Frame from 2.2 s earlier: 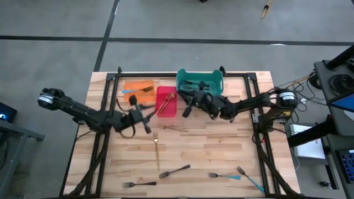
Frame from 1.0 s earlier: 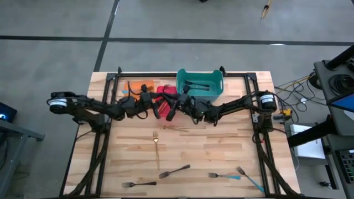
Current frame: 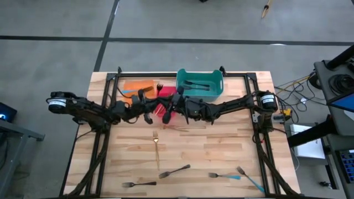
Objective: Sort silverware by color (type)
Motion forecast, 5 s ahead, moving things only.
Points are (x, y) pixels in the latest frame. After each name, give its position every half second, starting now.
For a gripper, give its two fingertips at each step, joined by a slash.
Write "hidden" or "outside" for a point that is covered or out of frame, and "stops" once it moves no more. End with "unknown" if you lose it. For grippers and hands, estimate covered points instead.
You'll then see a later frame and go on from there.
blue-handled fork: (158, 98) (156, 103) (158, 109) (158, 114) (158, 113) (160, 115) (160, 116) (160, 116) (163, 105) (168, 100) (169, 99)
robot's left gripper: (161, 99)/(161, 99) (160, 103)/(160, 103) (160, 104)/(160, 104) (161, 110)/(161, 110) (162, 109)/(162, 109) (162, 110)/(162, 110) (163, 110)/(162, 110) (162, 106)/(162, 109) (159, 96)/(162, 102) (161, 92)/(164, 97) (172, 94)/(174, 98)
robot's right gripper: (157, 97)/(157, 97) (157, 99)/(159, 95) (159, 100)/(162, 94) (158, 109)/(159, 102) (157, 113)/(157, 106) (152, 111)/(153, 106) (153, 108)/(153, 108) (153, 105)/(153, 105) (159, 90)/(159, 90) (170, 87)/(170, 87) (172, 87)/(172, 87)

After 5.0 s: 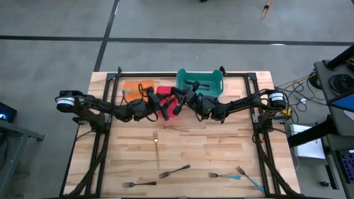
blue-handled fork: (169, 99) (169, 99) (168, 99) (157, 94) (141, 87) (134, 88) (133, 88) (134, 87) (135, 87) (136, 88) (137, 89)
robot's left gripper: (172, 94)/(174, 98) (173, 96)/(173, 97) (172, 97)/(172, 97) (161, 95)/(161, 95) (143, 85)/(143, 85) (136, 90)/(136, 90) (135, 89)/(135, 89) (136, 89)/(136, 89) stops
robot's right gripper: (172, 87)/(172, 87) (172, 88)/(172, 88) (171, 89)/(173, 86) (171, 91)/(176, 86) (188, 92)/(191, 87) (193, 93)/(197, 87) (195, 93)/(198, 87) stops

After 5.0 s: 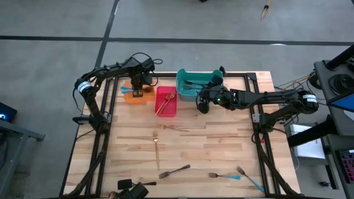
robot's left gripper: (137, 87)/(137, 89) (142, 84)/(142, 86) (156, 99)/(156, 100) (160, 107)/(161, 109) (161, 107)/(162, 109) (159, 103)/(160, 105) (156, 108)/(156, 110) (156, 130)/(156, 131) (150, 153)/(150, 155) (151, 142)/(151, 145) (151, 145)/(151, 147)
robot's right gripper: (196, 91)/(199, 85) (196, 91)/(200, 85) (191, 101)/(194, 96) (189, 111)/(191, 106) (185, 113)/(187, 108) (185, 110)/(187, 104) (189, 124)/(192, 121) (200, 160)/(204, 158) (211, 177)/(216, 172) (200, 104)/(206, 98) (203, 111)/(208, 106)

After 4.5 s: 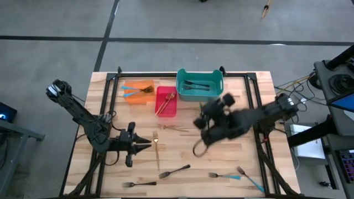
gold fork: (157, 150) (157, 150) (157, 150) (157, 150) (157, 150) (157, 150) (157, 150) (155, 149) (153, 149) (146, 142) (142, 116)
robot's left gripper: (151, 142)/(151, 145) (151, 145)/(151, 147) (151, 168)/(151, 169) (154, 164)/(154, 165) (155, 150)/(157, 152) (156, 144)/(160, 146) (156, 145)/(161, 147) (155, 146)/(156, 147) (154, 146)/(154, 146) (153, 143)/(153, 143) (150, 108)/(150, 108)
robot's right gripper: (200, 104)/(206, 98) (203, 111)/(208, 106) (205, 141)/(209, 135) (206, 140)/(209, 133) (207, 130)/(210, 124) (208, 127)/(211, 121) (208, 127)/(211, 121) (207, 127)/(211, 121) (205, 128)/(209, 122) (202, 129)/(206, 123) (201, 113)/(204, 108)

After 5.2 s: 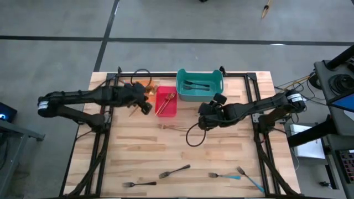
gold fork: (143, 102) (154, 102) (161, 101) (163, 100) (162, 98) (161, 96) (161, 93) (162, 94) (163, 98) stops
robot's left gripper: (147, 98)/(147, 98) (157, 99)/(157, 99) (167, 97)/(167, 97) (162, 99)/(162, 99) (162, 93)/(162, 93) (162, 92)/(163, 92) (161, 88)/(161, 89) (163, 93)/(164, 94) (163, 98)/(163, 98) (164, 98)/(165, 98) (165, 95)/(167, 97)
robot's right gripper: (204, 110)/(206, 106) (208, 109)/(209, 107) (213, 106)/(214, 105) (219, 103)/(220, 102) (211, 100)/(212, 99) stops

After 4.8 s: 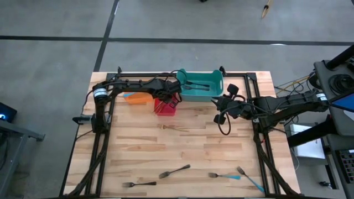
blue-handled fork: (251, 179) (251, 179) (251, 179) (251, 179) (251, 179) (250, 179) (250, 179) (250, 179) (247, 174) (235, 153) (219, 132)
robot's left gripper: (165, 97)/(167, 98) (164, 95)/(167, 97) (162, 95)/(164, 97) (173, 123)/(175, 126) (183, 145)/(184, 149) (184, 144)/(184, 148) (184, 142)/(185, 146) (184, 142)/(184, 146) (182, 138)/(182, 142) (177, 132)/(178, 136) (172, 130)/(173, 134)
robot's right gripper: (211, 100)/(212, 99) (213, 108)/(214, 107) (210, 126)/(211, 124) (220, 150)/(220, 149) (242, 163)/(242, 161) (246, 167)/(248, 163) (247, 178)/(249, 171) (247, 180)/(250, 173) (245, 171)/(245, 171) (233, 153)/(233, 153) (215, 126)/(216, 126)

